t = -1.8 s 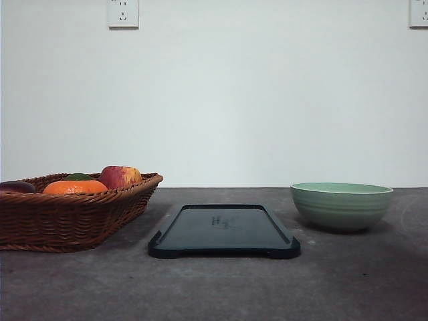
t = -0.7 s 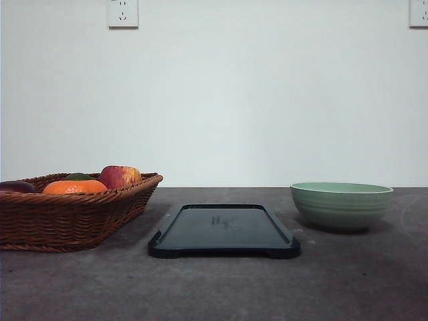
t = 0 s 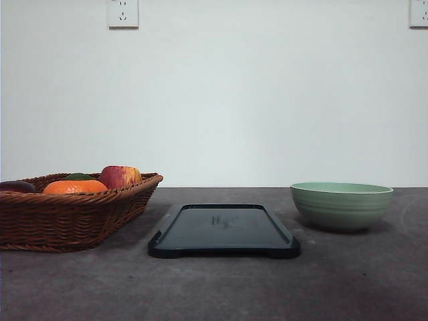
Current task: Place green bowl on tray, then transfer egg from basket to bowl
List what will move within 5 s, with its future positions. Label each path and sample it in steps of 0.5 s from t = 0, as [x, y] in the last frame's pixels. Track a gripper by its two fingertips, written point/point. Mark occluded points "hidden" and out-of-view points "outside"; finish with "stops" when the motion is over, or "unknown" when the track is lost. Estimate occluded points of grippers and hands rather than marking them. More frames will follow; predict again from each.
green bowl: [341, 207] [341, 207] [341, 207] [341, 207] [341, 207] [333, 194] [314, 163] [295, 132] [272, 127] [239, 166] [219, 192]
robot's left gripper: outside [15, 58]/[15, 58] [30, 87]/[30, 87] [20, 92]/[44, 77] [21, 91]/[44, 76] stops
robot's right gripper: outside [402, 62]/[403, 62] [370, 102]/[371, 103] [373, 112]/[402, 122] [384, 140]/[411, 148] [372, 182]/[394, 188] [382, 198]/[382, 198] [365, 130]/[365, 130] [284, 128]/[284, 128] [253, 176]/[253, 176] [252, 185]/[252, 185]

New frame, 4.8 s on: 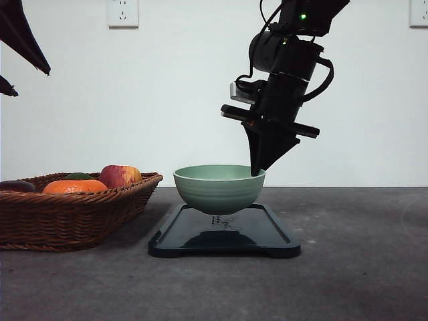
green bowl: [219, 189] [220, 197] [220, 202] stops
robot's left gripper: [22, 89]/[46, 75] [22, 89]/[46, 75] [22, 89]/[46, 75] [22, 89]/[46, 75] [22, 89]/[46, 75] [37, 93]/[60, 81] [63, 124]/[86, 120] [70, 179]/[90, 179] [67, 203]/[87, 204] [70, 201]/[89, 202] [69, 199]/[88, 200]
robot's right gripper: [251, 178]/[251, 178] [253, 193]/[255, 193] [251, 164]/[264, 167] [254, 119]/[266, 122] [318, 110]/[331, 114] [359, 72]/[373, 79] [359, 71]/[373, 78] [359, 71]/[373, 79] [359, 71]/[373, 79] [362, 73]/[376, 79] [362, 73]/[376, 80]

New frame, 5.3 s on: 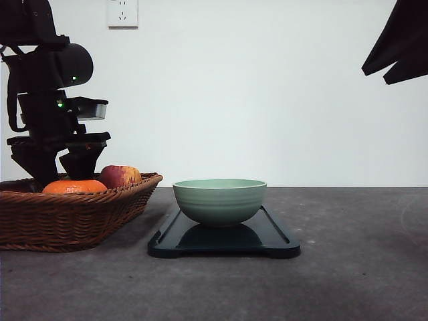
brown egg: hidden hidden hidden [65, 149] [157, 93] [209, 128] [228, 180] hidden hidden hidden hidden
robot's left gripper: [68, 200]/[87, 201] [71, 208]/[82, 209] [68, 209]/[78, 210] [72, 157]/[82, 156] [163, 95]/[171, 91] [215, 128]/[224, 125] [235, 181]/[244, 179] [227, 207]/[238, 207] [223, 195]/[243, 193] [214, 145]/[233, 140] [153, 114]/[173, 105]
robot's right gripper: [363, 73]/[377, 80] [365, 74]/[379, 80] [365, 74]/[379, 80] [365, 74]/[379, 80] [365, 74]/[379, 80] [365, 74]/[379, 80] [366, 76]/[380, 82] [369, 81]/[384, 88] [369, 82]/[384, 88] [374, 89]/[389, 95] [376, 93]/[391, 99]

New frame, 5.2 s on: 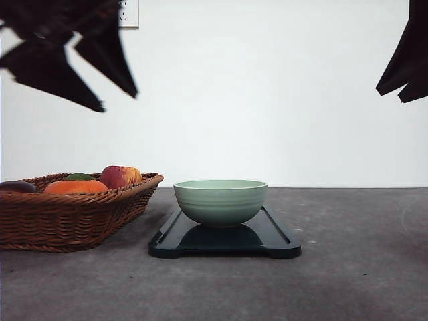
robot's left gripper: [113, 108]/[135, 98] [32, 129]/[59, 119] [41, 109]/[41, 109] [41, 109]/[41, 109] outside outside outside stops
robot's right gripper: [376, 93]/[391, 99] [376, 93]/[391, 98] [383, 95]/[384, 96] [382, 93]/[383, 94] [381, 93]/[382, 94] [381, 93]/[382, 94] [381, 93]/[382, 94] [385, 93]/[386, 94] outside outside outside

